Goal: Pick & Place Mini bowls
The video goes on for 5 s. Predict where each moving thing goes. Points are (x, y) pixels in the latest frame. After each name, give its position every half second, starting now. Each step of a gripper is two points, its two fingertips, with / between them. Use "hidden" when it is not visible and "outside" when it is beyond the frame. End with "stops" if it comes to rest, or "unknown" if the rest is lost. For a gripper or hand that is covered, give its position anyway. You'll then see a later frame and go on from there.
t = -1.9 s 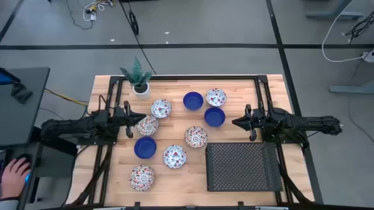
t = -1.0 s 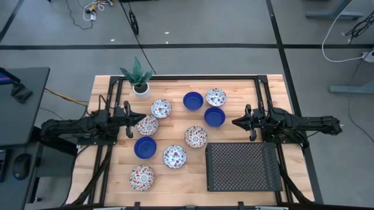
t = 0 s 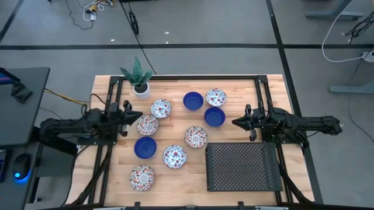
white floral mini bowl: (161, 109) (161, 109) (161, 109) (161, 109) (161, 109) (161, 109) (161, 108) (171, 112) (180, 117) (185, 121) (186, 123)
robot's left gripper: (142, 114)/(142, 115) (159, 116)/(160, 117) (167, 114)/(169, 121) (163, 113)/(165, 120) (163, 113)/(165, 117) (164, 114)/(165, 118) (164, 115)/(164, 116) (176, 122)/(176, 123) (184, 132)/(184, 132) (186, 133)/(186, 133) (187, 136)/(187, 136)
robot's right gripper: (232, 122)/(232, 121) (232, 122)/(232, 121) (232, 122)/(232, 121) (232, 122)/(232, 121) (232, 122)/(232, 121) (232, 122)/(232, 121) (232, 122)/(232, 121) (232, 122)/(232, 121) (242, 115)/(241, 114) (218, 130)/(217, 127) (199, 133)/(196, 127)

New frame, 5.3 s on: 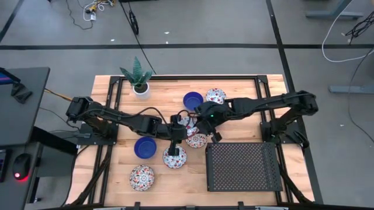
white floral mini bowl: (188, 127) (188, 126) (188, 126) (189, 126) (191, 124) (210, 112) (244, 145) (269, 167) (266, 162) (265, 155) (266, 150)
robot's left gripper: (187, 137)/(187, 138) (187, 137)/(187, 138) (188, 136)/(188, 136) (190, 136)/(190, 136) (193, 134)/(193, 137) (182, 115)/(184, 123) (180, 119)/(183, 126) stops
robot's right gripper: (197, 133)/(194, 127) (196, 134)/(194, 131) (197, 133)/(195, 131) (197, 134)/(195, 131) (195, 133)/(195, 133) (213, 121)/(212, 121) (249, 164)/(249, 164) (271, 178)/(271, 177) (261, 176)/(261, 175) (262, 166)/(262, 166) (262, 162)/(262, 161)

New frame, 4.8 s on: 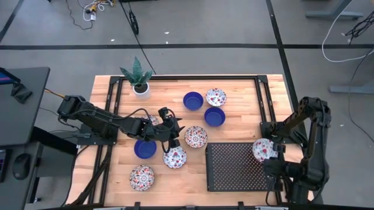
robot's left gripper: (182, 119)/(184, 126) (182, 119)/(184, 126) (182, 119)/(185, 126) (182, 119)/(185, 126) (182, 119)/(185, 126) (182, 121)/(184, 128) (180, 137)/(182, 145) (163, 140)/(166, 146) (150, 127)/(154, 132) (153, 128)/(159, 133) (155, 129)/(159, 132)
robot's right gripper: (262, 163)/(262, 162) (263, 162)/(263, 162) (266, 165)/(267, 161) (265, 167)/(266, 159) (260, 162)/(262, 154) (237, 178)/(236, 172) (211, 159)/(210, 153) (195, 150)/(195, 145) stops

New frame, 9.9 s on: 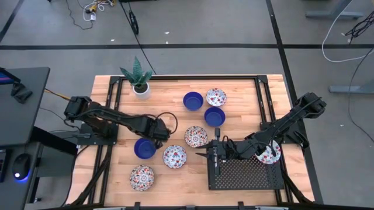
red mosaic patterned mini bowl: hidden hidden (191, 138) (193, 138) (193, 138) (203, 132) (231, 141) (252, 170) (253, 173) (255, 177) (256, 179)
robot's left gripper: (153, 133)/(153, 133) (169, 132)/(169, 132) (188, 150)/(188, 151) (189, 151)/(189, 151) (189, 150)/(189, 151) (191, 136)/(191, 143) (186, 119)/(188, 129) stops
robot's right gripper: (195, 152)/(196, 147) (207, 152)/(206, 147) (220, 155)/(214, 146) (208, 152)/(201, 145) (204, 153)/(201, 150) (201, 135)/(200, 135) (234, 154)/(234, 153) (266, 196)/(265, 196) (265, 195)/(265, 195) (260, 194)/(260, 194) (257, 194)/(257, 193)

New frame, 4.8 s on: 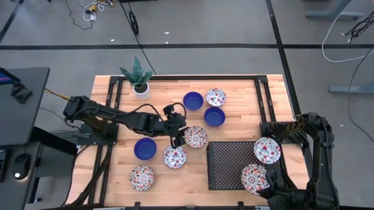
robot's left gripper: (186, 119)/(189, 127) (186, 119)/(189, 127) (186, 119)/(189, 127) (186, 119)/(189, 127) (186, 119)/(189, 127) (186, 119)/(189, 128) (186, 120)/(189, 129) (183, 127)/(185, 136) (146, 143)/(151, 149) (128, 158)/(133, 164) (133, 151)/(133, 160)
robot's right gripper: (258, 194)/(258, 193) (259, 195)/(259, 194) (260, 194)/(259, 193) (261, 194)/(260, 192) (262, 195)/(260, 187) (260, 193)/(258, 184) (259, 198)/(256, 188) (242, 198)/(239, 189) (198, 146)/(200, 139) (191, 149)/(191, 143) (192, 150)/(192, 143)

